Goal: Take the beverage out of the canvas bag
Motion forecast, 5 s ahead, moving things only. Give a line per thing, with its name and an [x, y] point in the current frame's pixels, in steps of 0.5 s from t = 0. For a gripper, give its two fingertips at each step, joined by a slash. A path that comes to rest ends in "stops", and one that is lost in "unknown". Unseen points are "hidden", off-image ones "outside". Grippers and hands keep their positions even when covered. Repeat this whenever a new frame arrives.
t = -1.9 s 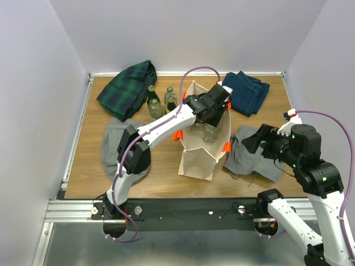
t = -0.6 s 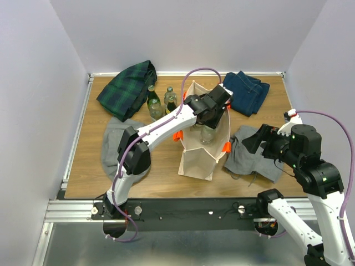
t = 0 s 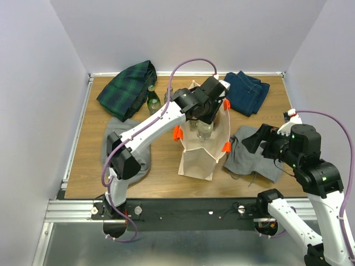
clear glass bottle: [205, 127] [203, 122] [198, 115] [190, 108] [174, 103] [159, 110] [158, 114] [162, 120] [168, 126] [172, 127] [174, 127]
robot's left gripper: [206, 117]/[211, 120] [202, 111]/[208, 114] [197, 102]/[203, 105] [188, 96]/[195, 99] [169, 86]/[176, 88] [152, 92]/[159, 94] [154, 100]/[160, 102] [161, 105]/[167, 106] [167, 113]/[172, 114] [172, 112]/[177, 113] [174, 113]/[179, 114]

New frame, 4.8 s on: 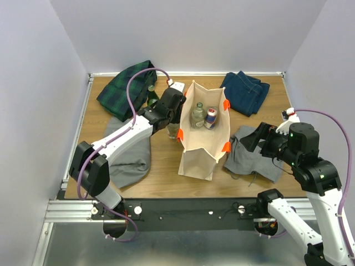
robot's left gripper: [173, 114]/[178, 115] [174, 114]/[179, 116] [175, 114]/[181, 115] [174, 114]/[179, 115] [173, 113]/[180, 114] [165, 109]/[181, 111] [163, 96]/[183, 100] [182, 94]/[200, 102] [203, 103]/[219, 114] [203, 105]/[217, 115] [199, 106]/[211, 113]

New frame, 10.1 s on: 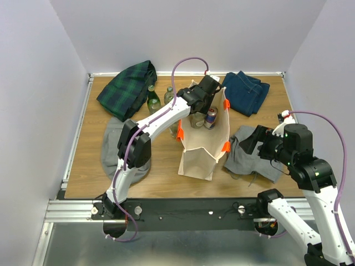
robot's left gripper: [196, 106]/[203, 109] [196, 107]/[201, 109] [195, 107]/[200, 110] [194, 107]/[200, 110] [194, 106]/[199, 109] [194, 107]/[199, 109] [195, 106]/[200, 108] [196, 104]/[201, 107] [196, 102]/[201, 105] [194, 101]/[200, 104] [193, 96]/[198, 99]

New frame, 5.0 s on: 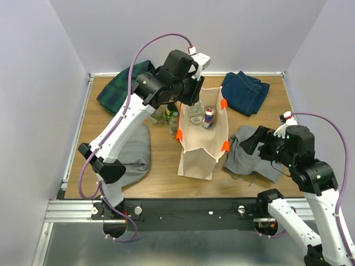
clear glass bottle with white label: [195, 111] [191, 107] [179, 103] [162, 107] [156, 113] [155, 119] [156, 121] [158, 124] [161, 124] [162, 126] [163, 127]
robot's left gripper: [193, 96]/[198, 99] [188, 90]/[194, 93] [175, 85]/[182, 88] [156, 89]/[163, 91] [150, 96]/[157, 98] [151, 104]/[158, 106] [152, 108]/[158, 109] [153, 111]/[159, 112] [156, 111]/[162, 112] [157, 116]/[162, 116] [158, 115]/[164, 116]

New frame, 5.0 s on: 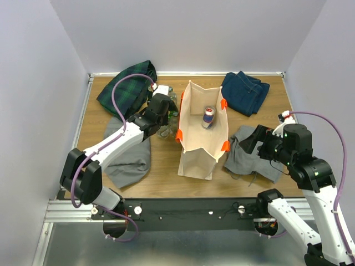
robot's left gripper: [158, 115]/[164, 116] [158, 114]/[164, 115] [158, 114]/[164, 115] [158, 115]/[164, 115] [156, 115]/[164, 115] [151, 114]/[165, 115] [147, 89]/[168, 92] [162, 93]/[181, 98] [188, 96]/[206, 105] [197, 101]/[215, 111] [201, 107]/[217, 118]

